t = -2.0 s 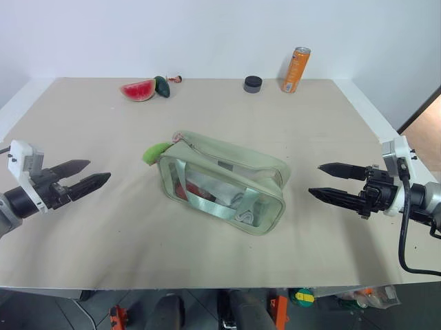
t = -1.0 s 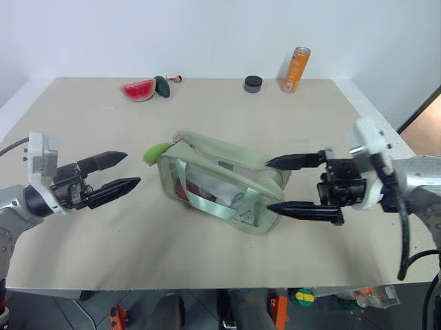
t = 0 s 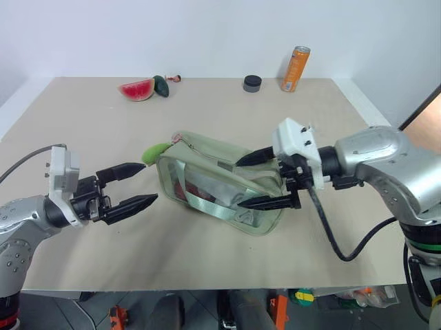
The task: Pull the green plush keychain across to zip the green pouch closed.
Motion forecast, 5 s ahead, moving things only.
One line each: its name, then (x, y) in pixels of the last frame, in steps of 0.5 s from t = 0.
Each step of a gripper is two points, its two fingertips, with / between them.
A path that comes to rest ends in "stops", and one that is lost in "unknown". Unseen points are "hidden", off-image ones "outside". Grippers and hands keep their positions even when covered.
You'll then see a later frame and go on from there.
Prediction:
green zip pouch: (223, 182) (219, 181) (216, 178) (207, 169) (196, 154) (192, 168) (193, 170) (187, 169) stops
green plush keychain: (157, 153) (155, 150) (155, 146) (156, 123) (135, 117) (129, 141) (126, 142) stops
left gripper: (146, 166)/(158, 195) (145, 165)/(159, 194) (142, 155)/(156, 184) (139, 147)/(154, 175) (138, 148)/(153, 176) (138, 147)/(154, 174) (145, 149)/(160, 176) (145, 150)/(159, 177) (142, 147)/(156, 172) (125, 136)/(143, 153) (120, 143)/(136, 153)
right gripper: (235, 164)/(237, 204) (242, 164)/(233, 186) (245, 163)/(234, 177) (233, 153)/(226, 167) (220, 142)/(215, 155) (212, 160)/(213, 173) (228, 117)/(232, 149) (256, 149)/(254, 172) (245, 158)/(243, 175) (245, 162)/(241, 169) (244, 163)/(240, 169)

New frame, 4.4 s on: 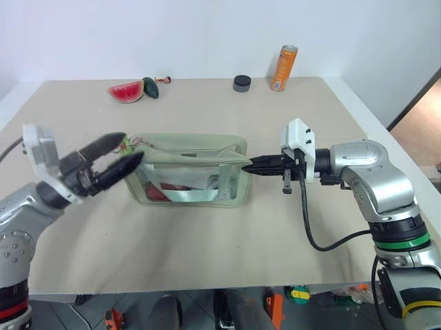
green plush keychain: (125, 144) (124, 145) (123, 145) (122, 142) (119, 133) (155, 126) (179, 138) (184, 148) stops
left gripper: (126, 134)/(144, 153) (121, 141)/(137, 153) (115, 149)/(130, 154) (115, 145)/(126, 147) (114, 132)/(118, 134) (148, 118)/(153, 122) (152, 101)/(165, 112) (135, 114)/(153, 132) (123, 148)/(139, 165) (112, 156)/(126, 168) (118, 161)/(128, 170)

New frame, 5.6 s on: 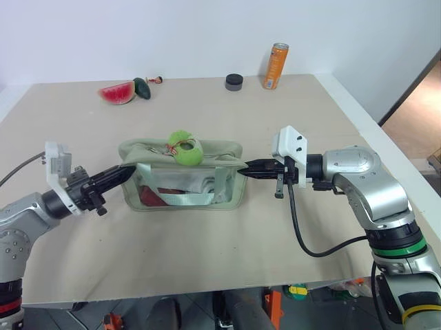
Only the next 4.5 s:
green zip pouch: (183, 174) (186, 174) (192, 174) (193, 174) (193, 174) (193, 174) (196, 171) stops
green plush keychain: (185, 148) (187, 144) (193, 143) (194, 144) (194, 143) (194, 143) (269, 124) (286, 162) (263, 185) (260, 185)
left gripper: (132, 164)/(136, 167) (135, 163)/(139, 166) (141, 163)/(145, 166) (142, 162)/(146, 165) (143, 162)/(147, 165) (143, 163)/(147, 166) (145, 162)/(149, 165) (147, 163)/(151, 165) (144, 161)/(151, 166) (137, 157)/(151, 168)
right gripper: (241, 164)/(237, 171) (258, 138)/(250, 162) (237, 107)/(232, 144) (212, 121)/(216, 157) (191, 129)/(197, 155) (195, 140)/(198, 148) (273, 120)/(274, 125) (289, 160)/(291, 165) (275, 179)/(274, 187) (294, 163)/(288, 184)

